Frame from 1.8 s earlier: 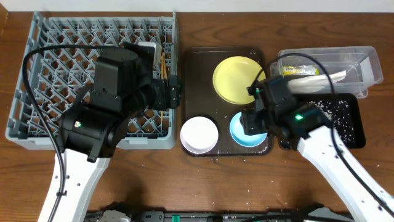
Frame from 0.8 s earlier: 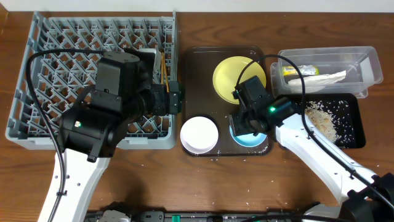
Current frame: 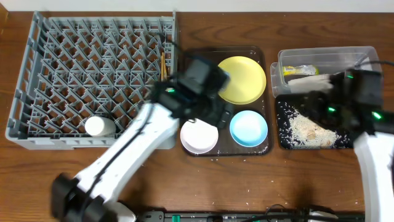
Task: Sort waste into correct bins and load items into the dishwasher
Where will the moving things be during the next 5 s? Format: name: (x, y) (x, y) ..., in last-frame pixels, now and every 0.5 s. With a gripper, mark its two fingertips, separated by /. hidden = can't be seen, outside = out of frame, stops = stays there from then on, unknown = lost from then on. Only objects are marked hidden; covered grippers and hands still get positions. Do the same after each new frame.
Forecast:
light blue bowl: (249, 128) (249, 128) (246, 128) (223, 91) (125, 59) (98, 72) (99, 73) (103, 72) (109, 76) (115, 80) (120, 81)
robot's left gripper: (205, 103)/(230, 116) (224, 117)/(238, 125) (231, 121)/(232, 122) (200, 79)/(201, 80) (106, 53)/(107, 53) (84, 65)/(85, 65) (86, 69)/(87, 69) (91, 66)/(92, 66) (91, 68)/(92, 69) (102, 69)/(104, 70) (110, 64)/(123, 72)
robot's right gripper: (296, 102)/(307, 110) (334, 101)/(363, 123) (340, 102)/(370, 126) stops

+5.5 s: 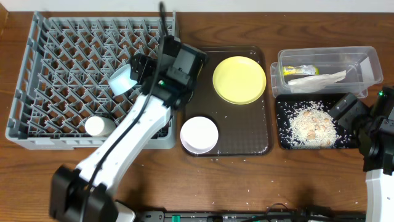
yellow plate: (239, 80) (239, 80) (239, 80) (239, 80) (239, 80) (239, 80) (239, 80) (239, 80) (239, 84) (234, 85) (220, 69)
robot's left gripper: (132, 58)/(153, 65) (147, 61)/(148, 61) (133, 59)/(134, 59) (134, 67)/(135, 68) (131, 73)/(132, 74) (125, 68)/(133, 68) (195, 66)/(211, 68) (208, 87)/(224, 86) (213, 89)/(214, 89) (213, 86)/(214, 87) (194, 56)/(195, 56)

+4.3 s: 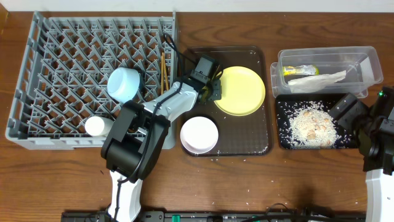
yellow plate: (239, 91) (225, 74) (211, 58) (217, 69) (226, 85) (233, 97) stops
pale pink bowl: (199, 134) (199, 134) (199, 134) (199, 134) (199, 134) (199, 134) (199, 134) (200, 134) (211, 133) (215, 132) (211, 128)
robot's left gripper: (212, 90)/(213, 90) (208, 65)/(209, 66) (172, 47)/(173, 47) (205, 77)/(205, 77) (205, 82)/(214, 84) (186, 112)/(198, 115) (187, 121)/(193, 123) (210, 136)/(211, 136) (227, 131)/(231, 133) (195, 116)/(208, 119) (199, 126)/(200, 126)

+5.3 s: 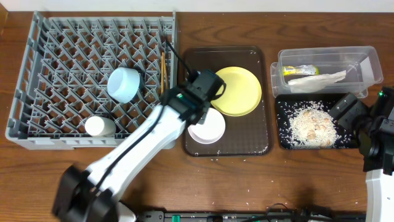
pale pink bowl: (206, 125) (206, 125) (210, 127) (217, 129) (222, 131) (222, 131) (224, 131) (225, 130) (221, 127) hidden (73, 69)
robot's left gripper: (186, 102)/(187, 103) (199, 98)/(202, 99) (226, 134)/(227, 135) (226, 124)/(227, 124) (196, 112)/(203, 113) (201, 122)/(210, 124) (207, 125)/(212, 126) (213, 127)/(214, 127) (197, 99)/(198, 100) (124, 59)/(125, 60) (53, 64)/(54, 64)

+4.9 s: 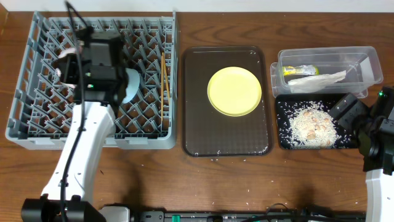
pale pink bowl: (75, 68) (66, 75) (65, 79) (68, 79) (69, 76) (67, 74) (65, 73) (73, 73) stops
robot's left gripper: (57, 63)/(58, 64) (55, 68)/(56, 68) (46, 75)/(47, 76) (56, 71)/(57, 72) (55, 68)/(58, 69) (54, 68)/(55, 68) (54, 70)/(55, 71) (65, 68)/(66, 68) (60, 69)/(60, 70) (58, 69)/(59, 69) (62, 66)/(62, 67)

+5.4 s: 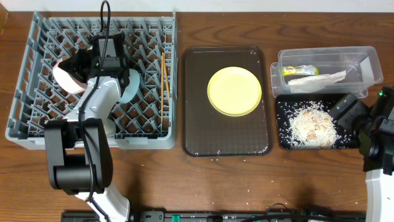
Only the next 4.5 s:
pale pink bowl: (71, 75) (70, 75) (73, 73) (77, 81) (77, 78) (72, 73) (83, 68) stops
robot's left gripper: (62, 67)/(63, 68) (61, 71)/(62, 71) (66, 60)/(67, 61) (69, 61)/(70, 62) (71, 62)/(72, 63) (61, 59)/(62, 60) (45, 64)/(46, 64) (25, 90)/(52, 77) (44, 95)/(58, 76) (62, 91)/(71, 73)

